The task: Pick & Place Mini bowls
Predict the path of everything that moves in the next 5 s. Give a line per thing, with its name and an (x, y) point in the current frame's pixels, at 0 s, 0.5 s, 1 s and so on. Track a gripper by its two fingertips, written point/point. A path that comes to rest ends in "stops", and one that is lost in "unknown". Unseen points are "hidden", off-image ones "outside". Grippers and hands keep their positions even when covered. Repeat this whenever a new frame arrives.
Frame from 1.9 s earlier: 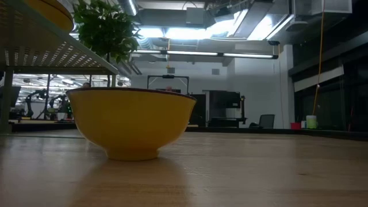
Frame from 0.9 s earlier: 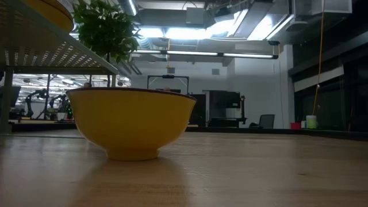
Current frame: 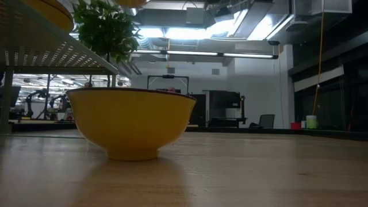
yellow mini bowl: (131, 1) (106, 3) (87, 12) (74, 7) (62, 4) (53, 7) (45, 10) stops

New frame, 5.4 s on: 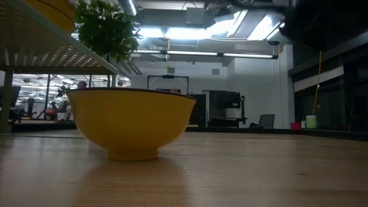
yellow mini bowl: hidden hidden hidden (365, 112) (324, 72) (273, 50) (200, 24) hidden hidden hidden hidden
black robot gripper: outside outside outside (354, 105)/(362, 102) (291, 62)/(300, 58) (243, 36)/(253, 34) outside outside outside outside outside

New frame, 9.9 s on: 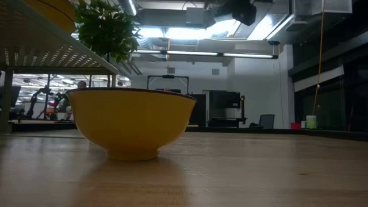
yellow mini bowl: hidden hidden (59, 2) (60, 5) (55, 5) (50, 4) stops
black robot gripper: outside outside outside outside outside outside outside outside (195, 28)/(182, 30) (194, 47)/(174, 50) (192, 73)/(165, 74)

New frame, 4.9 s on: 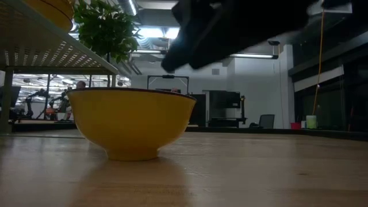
yellow mini bowl: (131, 122) (131, 122) (130, 122) (142, 114) (148, 87) (190, 45) (195, 9) hidden hidden hidden hidden
black robot gripper: (193, 67)/(165, 70) (189, 99)/(165, 94) (177, 116)/(165, 109) (159, 107)/(159, 102) (142, 57)/(148, 58) (192, 9)/(197, 12) outside outside outside outside outside

